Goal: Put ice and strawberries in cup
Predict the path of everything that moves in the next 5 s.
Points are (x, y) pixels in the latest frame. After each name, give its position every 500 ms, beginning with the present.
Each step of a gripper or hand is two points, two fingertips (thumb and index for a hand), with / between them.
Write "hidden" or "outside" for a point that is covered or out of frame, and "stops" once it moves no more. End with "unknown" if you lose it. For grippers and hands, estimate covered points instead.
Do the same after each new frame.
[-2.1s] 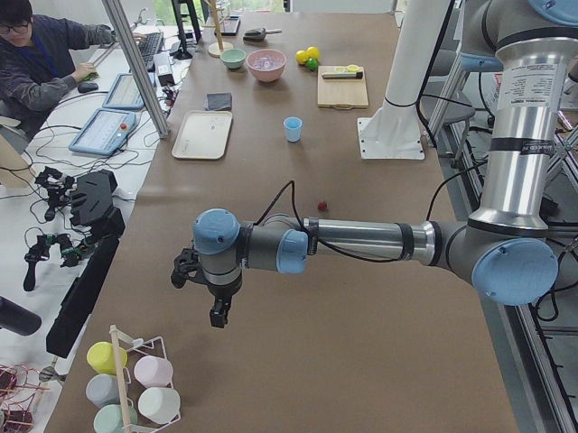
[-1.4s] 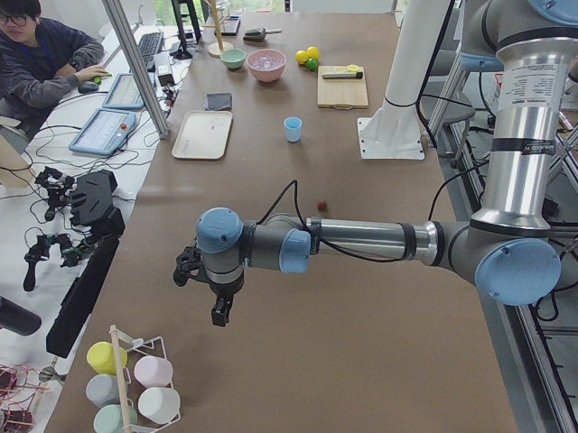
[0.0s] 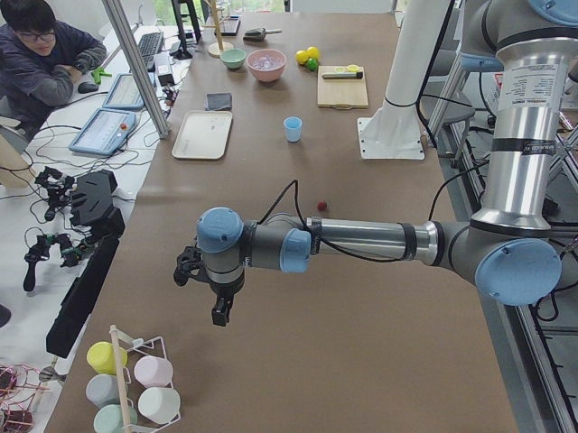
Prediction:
robot's right gripper: (287, 11)/(289, 2) (286, 9)/(288, 1) (286, 10)/(288, 1) (286, 9)/(288, 1) (285, 10)/(287, 2) (279, 13)/(281, 5) (267, 28)/(270, 21) (267, 52)/(269, 44) (266, 64)/(269, 55) (265, 67)/(268, 57) (264, 69)/(267, 59)

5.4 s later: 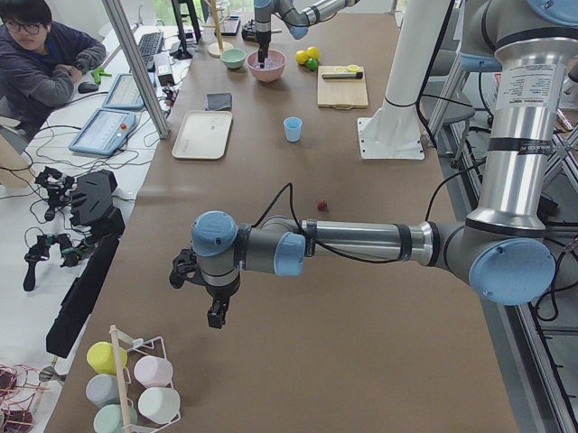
clear ice cube: (265, 68) (265, 68) (265, 68) (264, 65) (264, 62) (264, 60) (273, 81) (283, 103) (288, 115) hidden hidden
robot's right gripper: (263, 72)/(266, 63) (263, 72)/(267, 62) (265, 73)/(269, 64) (266, 74)/(269, 68) (266, 70)/(267, 67) (264, 66)/(265, 64) (262, 81)/(263, 79) (280, 112)/(281, 110) (289, 123)/(290, 120) (289, 122)/(291, 117) (272, 101)/(276, 95)

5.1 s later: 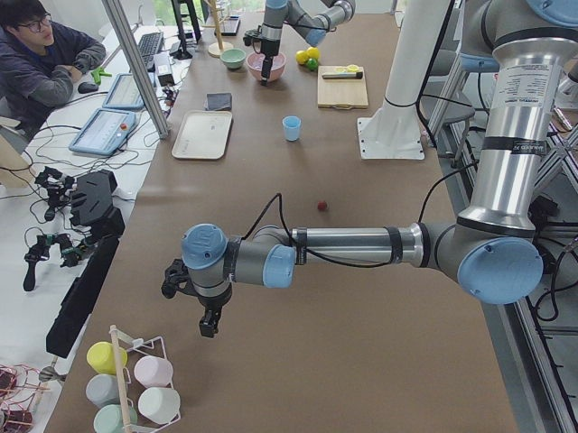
clear ice cube: hidden hidden hidden (266, 69) (266, 69) (266, 69) (266, 69) (266, 69) (266, 69) (265, 63) (262, 55)
hand on the left: (74, 68)/(80, 73) (74, 68)/(80, 73) (74, 68)/(80, 73) (74, 68)/(80, 73) (74, 68)/(80, 73) (74, 68)/(80, 73) (47, 51)/(53, 48) (24, 33)/(29, 24) (31, 30)/(39, 21) (30, 32)/(43, 20) (24, 36)/(43, 20)
robot's left gripper: (214, 330)/(225, 298) (212, 327)/(224, 295) (210, 325)/(222, 294) (209, 325)/(222, 293) (209, 324)/(221, 293) (207, 323)/(219, 292) stops
robot's right gripper: (262, 88)/(265, 81) (253, 56)/(252, 48) (257, 62)/(256, 53) (264, 70)/(263, 62) (267, 74)/(265, 66) (267, 75)/(266, 67) (267, 76)/(266, 69) (268, 77)/(267, 69) (268, 77)/(267, 71) (266, 73)/(266, 68) (263, 61)/(262, 57)

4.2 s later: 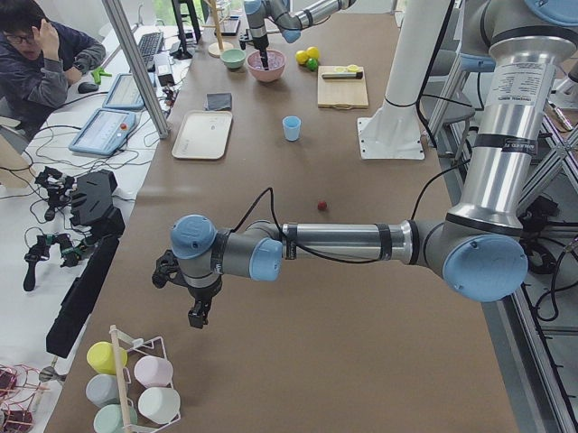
clear ice cube: (266, 69) (264, 60) (262, 57) (263, 63) (264, 68) (276, 91) (287, 109) (292, 113) hidden hidden hidden
hand on the left: (33, 29)/(42, 20) (28, 33)/(43, 20) (25, 36)/(44, 20) (26, 37)/(45, 21) (27, 38)/(46, 22) (36, 37)/(50, 29) (42, 36)/(52, 34) stops
robot's left gripper: (204, 322)/(217, 291) (204, 322)/(217, 291) (204, 322)/(217, 291) (204, 322)/(217, 291) (205, 323)/(217, 292) (205, 326)/(218, 295) (205, 327)/(217, 295) (204, 328)/(217, 296) (201, 330)/(214, 298) (198, 327)/(212, 295) (189, 273)/(206, 248)
robot's right gripper: (267, 76)/(267, 71) (265, 69)/(265, 65) (262, 55)/(261, 51) (256, 41)/(255, 38) (262, 68)/(263, 65) (278, 105)/(279, 101) (287, 115)/(288, 110) (292, 120)/(293, 115) (292, 122)/(293, 116) (289, 118)/(291, 110) (283, 94)/(286, 87)

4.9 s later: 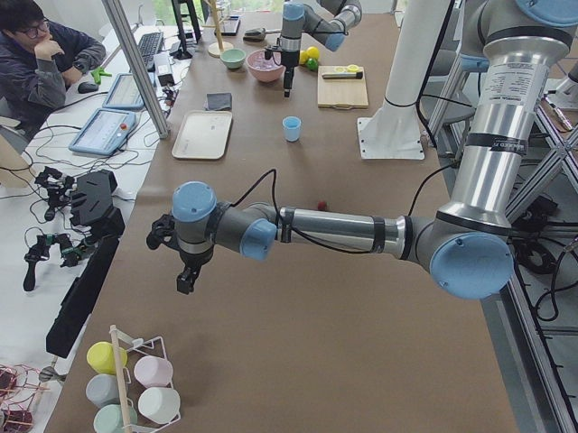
red strawberry: (322, 206) hidden hidden (322, 206) (322, 206) (322, 206) (322, 206) (322, 206) (319, 199) (313, 190) (303, 170)
robot's left gripper: (190, 289)/(205, 261) (196, 240)/(211, 216) (242, 215)/(250, 192) (285, 198)/(288, 178) (306, 195)/(309, 176) (310, 204)/(313, 186) (314, 209)/(317, 191) (318, 212)/(321, 195) (320, 211)/(321, 203) (316, 207)/(317, 200) (294, 173)/(295, 166)
robot's right gripper: (286, 102)/(288, 94) (274, 79)/(276, 73) (267, 65)/(268, 58) stops

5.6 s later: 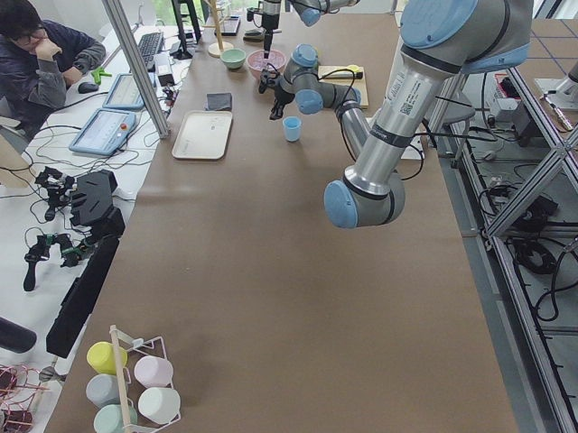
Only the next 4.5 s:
red strawberry: (275, 115) (282, 116) (288, 117) (291, 117) hidden hidden hidden hidden hidden hidden
hand on the left: (41, 42)/(46, 39) (41, 43)/(47, 40) (41, 43)/(48, 40) (42, 43)/(48, 41) (42, 43)/(48, 41) (42, 43)/(48, 41) (42, 43)/(48, 41) (42, 43)/(48, 41) (52, 44)/(59, 45) (64, 45)/(74, 51)
robot's left gripper: (272, 121)/(273, 115) (276, 117)/(277, 111) (285, 121)/(286, 116) (288, 120)/(289, 115) (288, 126)/(291, 112) (258, 121)/(262, 105) (227, 136)/(232, 120) (203, 182)/(213, 164) (174, 238)/(192, 216) (204, 299)/(219, 267)
robot's right gripper: (266, 63)/(268, 56) (265, 63)/(267, 56) (265, 62)/(267, 55) (264, 61)/(266, 54) (264, 60)/(266, 54) (263, 60)/(265, 54) (264, 62)/(266, 55) (264, 62)/(266, 55) (259, 46)/(260, 39) (269, 15)/(269, 7)

